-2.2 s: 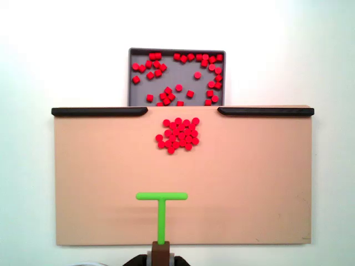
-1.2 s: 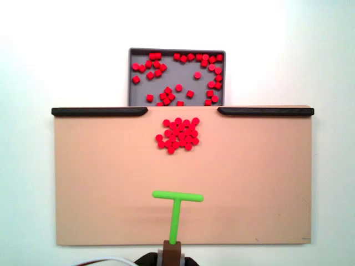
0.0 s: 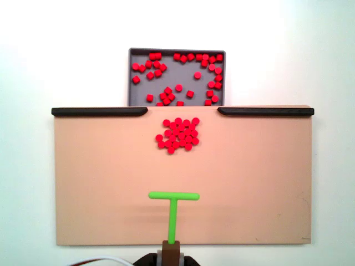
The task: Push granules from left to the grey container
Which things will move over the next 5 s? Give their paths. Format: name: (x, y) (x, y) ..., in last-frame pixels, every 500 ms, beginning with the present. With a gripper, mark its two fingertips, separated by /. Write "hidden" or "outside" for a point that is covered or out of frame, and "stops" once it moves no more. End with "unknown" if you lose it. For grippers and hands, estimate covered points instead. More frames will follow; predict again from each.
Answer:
green T-shaped pusher: (173, 213) (169, 213) (157, 218) (143, 204) (118, 167) (119, 151) (121, 143) (126, 144) (131, 146) (136, 145) (148, 139)
robot gripper: (161, 252)/(181, 253) (156, 252)/(176, 253) (134, 252)/(153, 258) (108, 231)/(123, 243) (77, 187)/(88, 203) (81, 161)/(88, 178) (84, 148)/(90, 165) (90, 145)/(94, 161) (98, 144)/(100, 160) (103, 143)/(105, 158) (118, 137)/(121, 152)

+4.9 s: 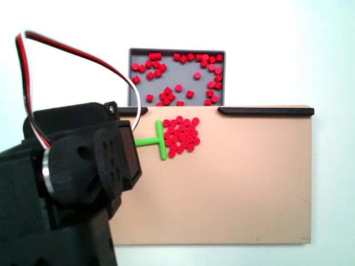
pile of red granules: (181, 136) (183, 136) (185, 135) (186, 134) (187, 133) (189, 131) (190, 131) (190, 135) stops
green T-shaped pusher: (148, 141) (151, 136) (153, 130) (154, 125) (157, 120) (160, 115) (161, 114) (161, 135) (170, 211) (166, 240) (164, 241)
robot gripper: (118, 137)/(120, 153) (121, 135)/(124, 150) (123, 133)/(128, 148) (125, 131)/(131, 145) (129, 128)/(137, 141) (133, 126)/(142, 138) (133, 129)/(145, 140) (131, 166)/(147, 173) (153, 245)/(172, 248) outside outside

